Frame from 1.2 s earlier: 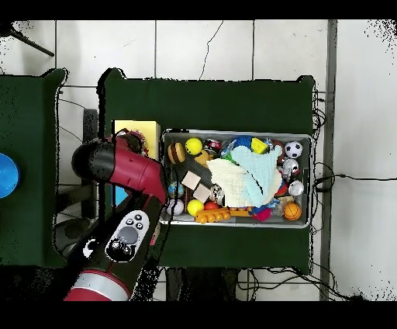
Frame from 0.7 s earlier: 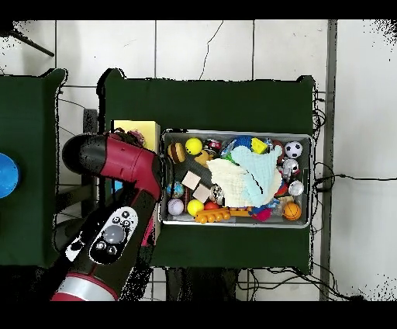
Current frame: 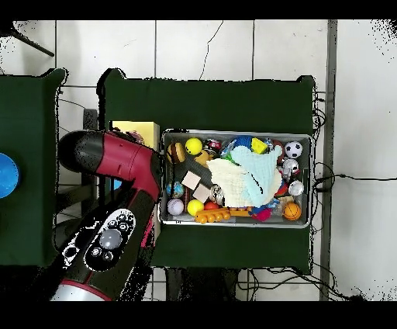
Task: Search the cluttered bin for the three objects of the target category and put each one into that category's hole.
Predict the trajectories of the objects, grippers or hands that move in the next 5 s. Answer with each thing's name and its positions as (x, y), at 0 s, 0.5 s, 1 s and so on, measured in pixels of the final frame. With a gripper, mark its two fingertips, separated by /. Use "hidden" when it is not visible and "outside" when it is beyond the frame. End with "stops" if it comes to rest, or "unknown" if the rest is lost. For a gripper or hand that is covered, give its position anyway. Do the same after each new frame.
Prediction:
wooden sorting box with yellow, blue and pink holes: (135, 183) (132, 184) (131, 184) (131, 184) (132, 184) (130, 185) stops
gripper: (133, 138)/(142, 146) (129, 145)/(138, 152) (127, 146)/(136, 154) (127, 146)/(137, 154) (128, 146)/(138, 154) (125, 152)/(134, 160) (122, 157)/(132, 165) (120, 159)/(130, 167) (122, 160)/(130, 166) (124, 157)/(124, 157) (130, 152)/(130, 152)

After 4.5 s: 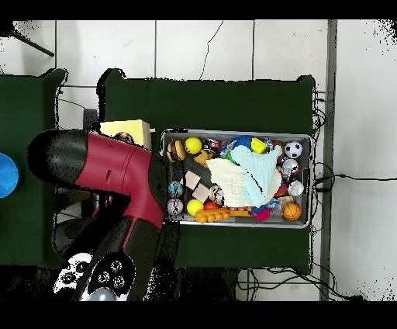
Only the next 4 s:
gripper: (124, 159)/(124, 159) (128, 152)/(128, 152) (146, 151)/(146, 151) (194, 152)/(194, 152) (217, 161)/(217, 161) (205, 164)/(205, 164) (206, 161)/(206, 161) (215, 146)/(215, 146) (215, 144)/(215, 144)

